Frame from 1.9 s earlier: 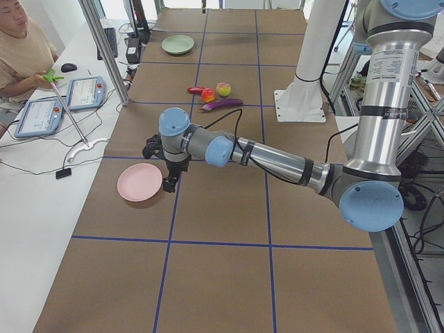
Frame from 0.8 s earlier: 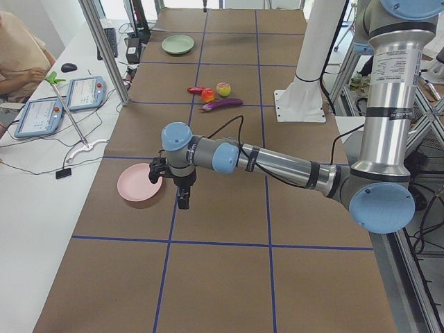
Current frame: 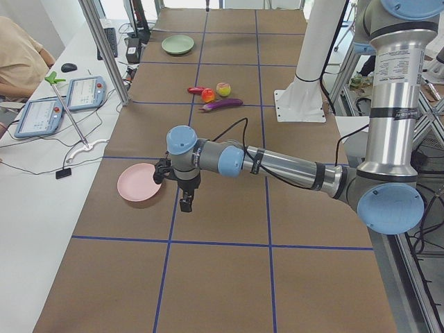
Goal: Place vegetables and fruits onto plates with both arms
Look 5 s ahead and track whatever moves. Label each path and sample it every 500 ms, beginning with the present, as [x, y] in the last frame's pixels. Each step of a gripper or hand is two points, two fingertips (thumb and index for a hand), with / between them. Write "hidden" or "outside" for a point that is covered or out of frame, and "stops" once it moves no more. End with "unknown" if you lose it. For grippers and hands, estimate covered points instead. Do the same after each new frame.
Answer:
purple eggplant: [222, 104] [222, 104] [222, 104] [222, 104] [222, 104] [222, 104] [219, 105] [210, 108] [200, 110] [193, 112] [192, 111]
robot's left gripper: [189, 209]/[195, 188] [193, 173]/[195, 154] [211, 121]/[209, 106] [225, 102]/[223, 89] [227, 104]/[225, 93] [227, 107]/[225, 97] [227, 108]/[226, 101] [217, 106]/[215, 101] [200, 112]/[199, 107] stops
robot's right gripper: [208, 12]/[207, 8] [210, 13]/[210, 10] [211, 15]/[211, 14] [209, 25]/[210, 24] [205, 41]/[208, 38] [205, 49]/[208, 46] [209, 56]/[211, 52] [213, 64]/[216, 60] [216, 77]/[219, 72] [217, 84]/[220, 80] [220, 87]/[223, 83]

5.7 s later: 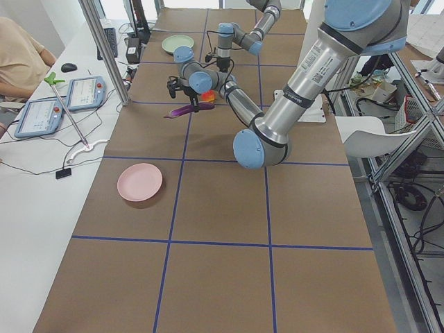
purple eggplant: [190, 110] [174, 130] [158, 151] [142, 172] [138, 176] [135, 180] stops
yellow-green peach: hidden hidden hidden [196, 57] [187, 47] [179, 37] stops
robot's left gripper: [196, 112]/[195, 107] [188, 112]/[187, 107] [165, 137]/[164, 131] [151, 174]/[149, 169] [145, 186]/[144, 180] [137, 181]/[134, 168] [143, 154]/[138, 141] [167, 125]/[162, 113] [183, 101]/[181, 90] [187, 90]/[189, 78] [186, 91]/[191, 81]
robot's right gripper: [220, 89]/[223, 83] [221, 91]/[224, 86] [214, 84]/[218, 80] [192, 57]/[198, 53] [179, 42]/[185, 38] [175, 39]/[181, 34] [174, 38]/[180, 33] [172, 36]/[179, 31] [175, 34]/[182, 30] [179, 35]/[187, 32] [186, 36]/[193, 33]

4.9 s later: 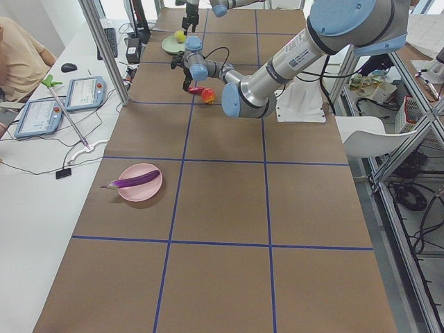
red chili pepper: [197, 90] [197, 90] [197, 90] [189, 88] [177, 85] [165, 85] [147, 113] [130, 142] [130, 155] [135, 164] [139, 172]
round red fruit: [208, 96] [208, 96] [208, 96] [207, 98] [205, 100] [203, 103] [204, 105] [205, 106] stops
person's left hand: outside outside [6, 34]/[12, 39] [6, 37]/[13, 42] [7, 41]/[14, 47] [8, 44]/[15, 51] outside outside outside outside outside
robot's left gripper: [186, 91]/[191, 80] [191, 92]/[196, 82] [195, 94]/[200, 85] [198, 95]/[202, 87] [195, 89]/[197, 84] [167, 89]/[166, 84] [143, 119]/[141, 114] [131, 147]/[129, 142] [133, 163]/[131, 159] [136, 171]/[133, 164] [136, 160]/[130, 147]
robot's right gripper: [185, 36]/[192, 33] [187, 36]/[194, 33] [189, 37]/[196, 35] [189, 37]/[197, 35] [190, 37]/[198, 35] [195, 47]/[202, 44] [198, 63]/[205, 60] [198, 80]/[205, 77] [201, 88]/[208, 84] [203, 97]/[210, 93] [204, 104]/[210, 99]

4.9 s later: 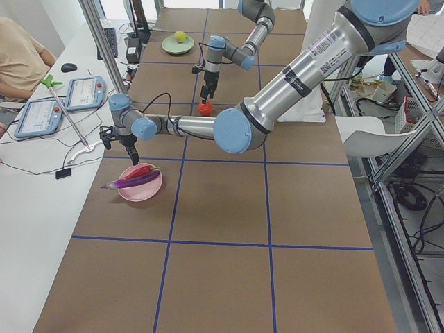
round red fruit: [205, 108] hidden hidden hidden hidden hidden hidden [180, 38] [182, 39] [184, 41] [186, 42]
robot's left gripper: [136, 164]/[130, 151] [144, 143]/[138, 130] [156, 140]/[150, 126] [157, 139]/[151, 125] [158, 135]/[151, 121] [166, 134]/[160, 119] [177, 145]/[176, 128] [178, 146]/[177, 130] [178, 146]/[177, 130] [180, 146]/[179, 129] [191, 159]/[194, 143]
robot's right gripper: [203, 104]/[210, 99] [203, 106]/[210, 101] [202, 106]/[209, 102] [202, 108]/[209, 104] [201, 110]/[208, 106] [193, 99]/[199, 95] [180, 69]/[184, 64] [177, 44]/[181, 38] [181, 43]/[184, 36] [184, 41]/[188, 34] [198, 26]/[202, 22]

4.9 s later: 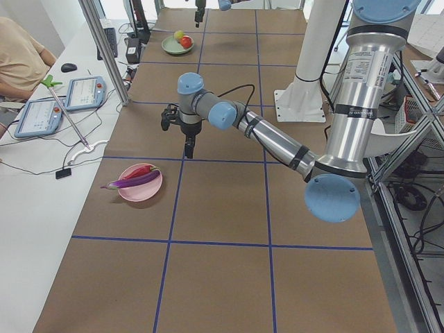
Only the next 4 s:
robot's left gripper: [189, 156]/[192, 140] [199, 174]/[205, 157] [202, 197]/[208, 177] [202, 210]/[208, 189] [201, 212]/[206, 190] [199, 214]/[206, 192] [198, 220]/[204, 198] [194, 217]/[200, 194] [192, 212]/[199, 190]
robot's right gripper: [196, 28]/[199, 24] [208, 16]/[210, 12] [215, 12]/[217, 9] [214, 11]/[214, 6] [214, 5]/outside stops

